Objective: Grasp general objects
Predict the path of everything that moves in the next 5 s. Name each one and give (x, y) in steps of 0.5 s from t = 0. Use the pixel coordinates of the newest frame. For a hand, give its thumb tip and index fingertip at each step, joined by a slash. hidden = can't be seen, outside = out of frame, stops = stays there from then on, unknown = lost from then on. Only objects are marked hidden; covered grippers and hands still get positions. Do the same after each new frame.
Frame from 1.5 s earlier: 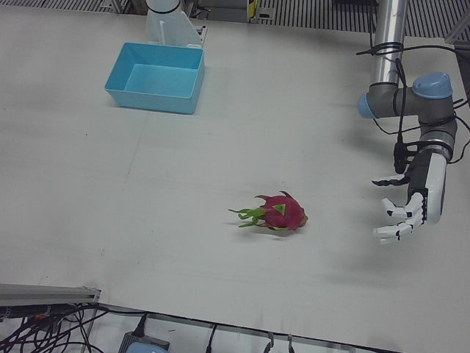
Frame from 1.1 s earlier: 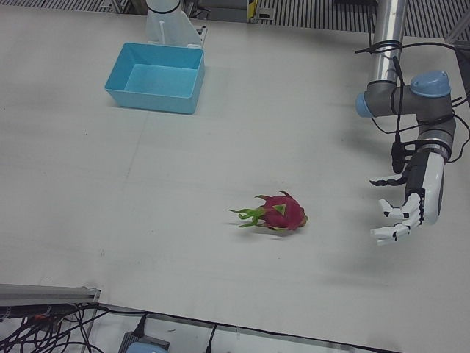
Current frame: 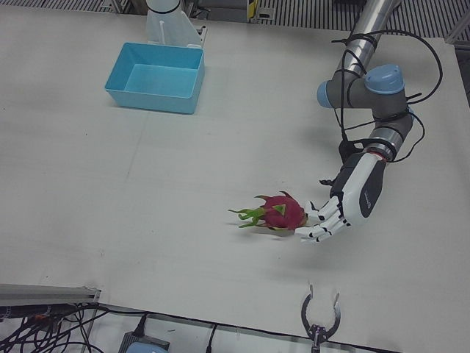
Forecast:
five-fingered robot hand: (320, 182)/(308, 203) (305, 185)/(288, 206) (289, 189)/(268, 208) (273, 192)/(248, 211) (285, 191)/(260, 209) (293, 191)/(269, 209) (295, 191)/(269, 210) (282, 193)/(255, 210) (286, 192)/(260, 208) (299, 189)/(274, 205) (294, 191)/(269, 206)

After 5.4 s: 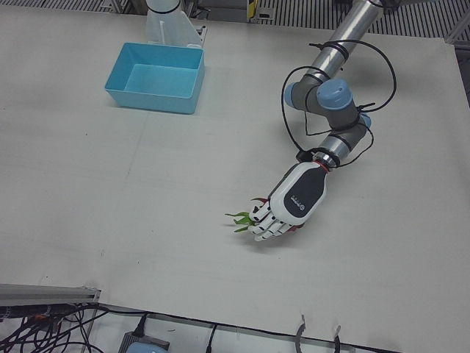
pink dragon fruit: (274, 215) (273, 217) (271, 219) (271, 220) (271, 221) (255, 209) (239, 197) (221, 183) (196, 163) (139, 96) (110, 53)
five-fingered robot hand: (279, 194)/(255, 208) (276, 198)/(252, 212) (273, 202)/(250, 216) (271, 204)/(248, 218) (269, 207)/(245, 220) (254, 196)/(231, 207) (239, 185)/(216, 194) (223, 172)/(200, 179) (198, 152)/(175, 157) (141, 88)/(115, 87) (111, 46)/(84, 41)

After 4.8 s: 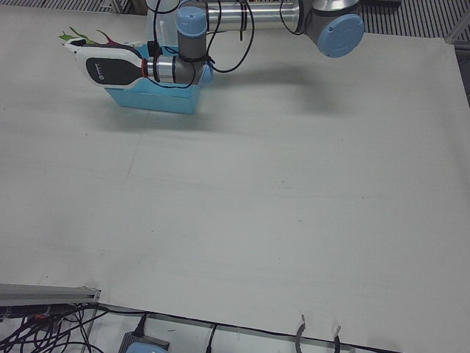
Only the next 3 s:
pink dragon fruit: (102, 53) (124, 52) (144, 52) (157, 60) (167, 73) (166, 72) (164, 71)
five-fingered robot hand: (104, 46)/(76, 42) (126, 46)/(99, 40) (146, 45)/(122, 37) (152, 37)/(134, 25) (152, 36)/(134, 24) (190, 93)/(169, 87) (228, 151)/(204, 150)

